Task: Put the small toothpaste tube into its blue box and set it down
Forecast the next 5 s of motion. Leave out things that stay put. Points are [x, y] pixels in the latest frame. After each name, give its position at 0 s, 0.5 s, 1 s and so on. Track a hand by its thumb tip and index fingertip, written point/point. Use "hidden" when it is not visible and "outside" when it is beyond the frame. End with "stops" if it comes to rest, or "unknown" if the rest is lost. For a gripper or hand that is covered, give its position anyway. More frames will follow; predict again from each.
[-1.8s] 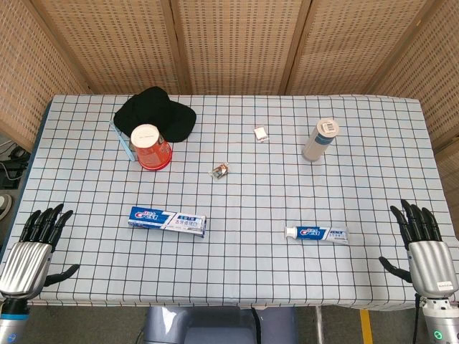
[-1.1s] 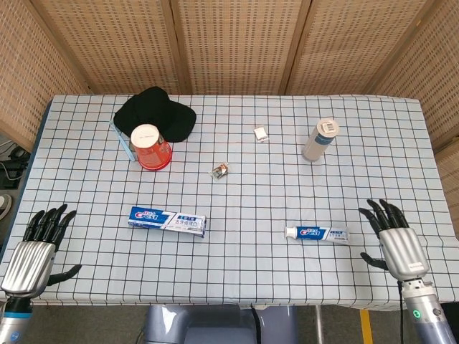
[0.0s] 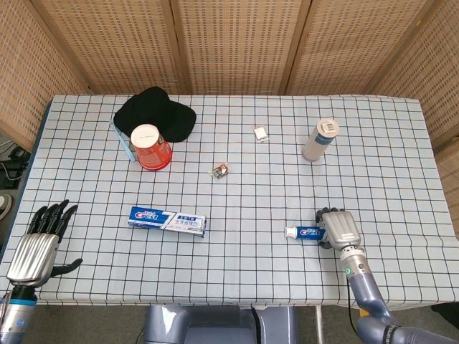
blue and white toothpaste box: [167, 221] [167, 221] [167, 221] [167, 221] [167, 221] [170, 221] [180, 214] [193, 206] [204, 202] [211, 203] [212, 201]
small toothpaste tube: [317, 234] [318, 236] [319, 236] [319, 236] [320, 236] [321, 235] [318, 228] [314, 208] [308, 191] [303, 185] [297, 192]
left robot hand: [81, 260]/[77, 206] [86, 260]/[83, 207] [106, 249]/[116, 201] [137, 239]/[157, 199] [153, 234]/[172, 202] [161, 231]/[173, 205] [173, 227]/[179, 202] [190, 222]/[191, 195] [200, 218]/[203, 191] [207, 218]/[210, 191] [208, 217]/[211, 189]
right robot hand: [320, 244]/[317, 221] [323, 244]/[322, 225] [326, 244]/[326, 227] [327, 244]/[328, 227] [328, 244]/[330, 228] [329, 242]/[331, 227] [327, 235]/[330, 220] [325, 215]/[326, 200] [321, 199]/[324, 182] [318, 194]/[320, 177] [314, 200]/[313, 183]

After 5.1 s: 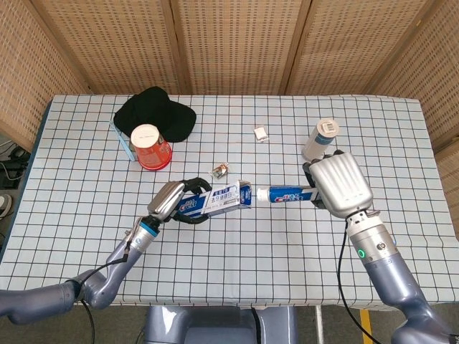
blue and white toothpaste box: [212, 201] [215, 207] [215, 204] [219, 205] [226, 208] [236, 211] [229, 199] [224, 192] [214, 202] [187, 209] [181, 219]
small toothpaste tube: [296, 193] [289, 201] [280, 199] [270, 202] [260, 206] [256, 207] [250, 188] hidden hidden hidden hidden
left robot hand: [208, 216]/[211, 189] [212, 221]/[216, 195] [212, 218]/[215, 191] [216, 218]/[219, 192] [222, 221]/[226, 195] [230, 224]/[234, 197] [224, 212]/[227, 186] [217, 207]/[219, 178] [207, 216]/[212, 191] [180, 221]/[185, 198] [176, 225]/[179, 180]
right robot hand: [313, 201]/[311, 184] [303, 207]/[296, 189] [297, 206]/[292, 187] [289, 209]/[282, 187] [283, 209]/[266, 175] [281, 201]/[254, 148] [341, 171]/[326, 107] [382, 171]/[387, 109] [377, 191]/[379, 134] [368, 209]/[369, 157] [366, 215]/[365, 164]

